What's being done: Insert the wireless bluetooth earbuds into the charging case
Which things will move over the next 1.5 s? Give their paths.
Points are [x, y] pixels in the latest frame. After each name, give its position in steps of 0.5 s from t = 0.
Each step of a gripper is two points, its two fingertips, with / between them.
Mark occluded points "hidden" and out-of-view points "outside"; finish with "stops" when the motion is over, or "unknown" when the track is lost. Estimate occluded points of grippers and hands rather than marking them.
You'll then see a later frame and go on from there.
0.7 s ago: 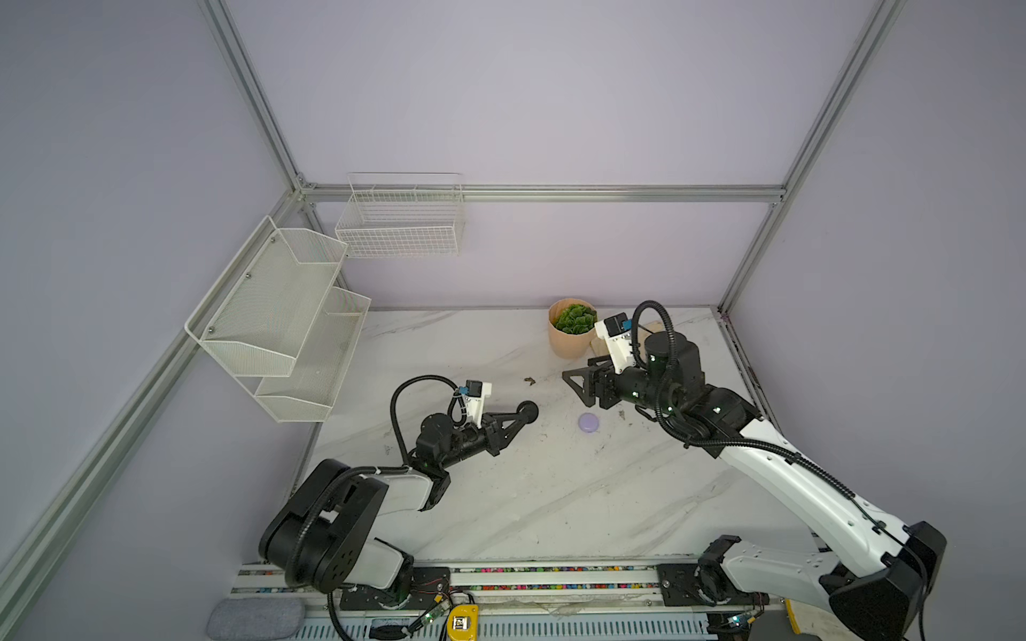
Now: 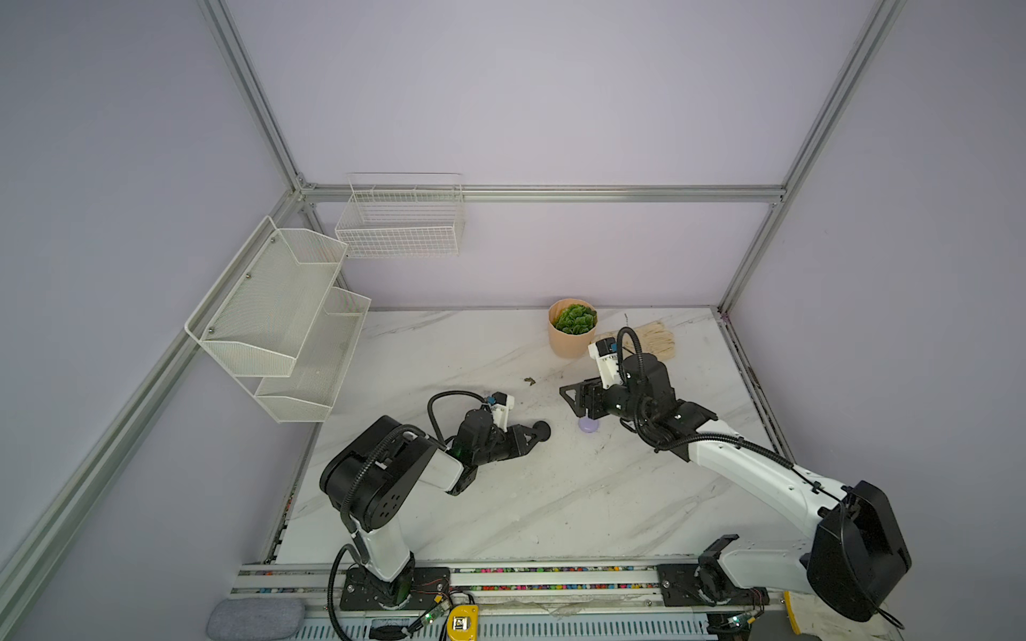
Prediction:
robot's left gripper: [537, 436]/[541, 435] [532, 441]/[545, 437] [440, 410]/[477, 407] [397, 399]/[435, 399]
robot's right gripper: [561, 390]/[584, 383] [573, 378]/[599, 372] [635, 386]/[672, 384] [652, 373]/[689, 376]

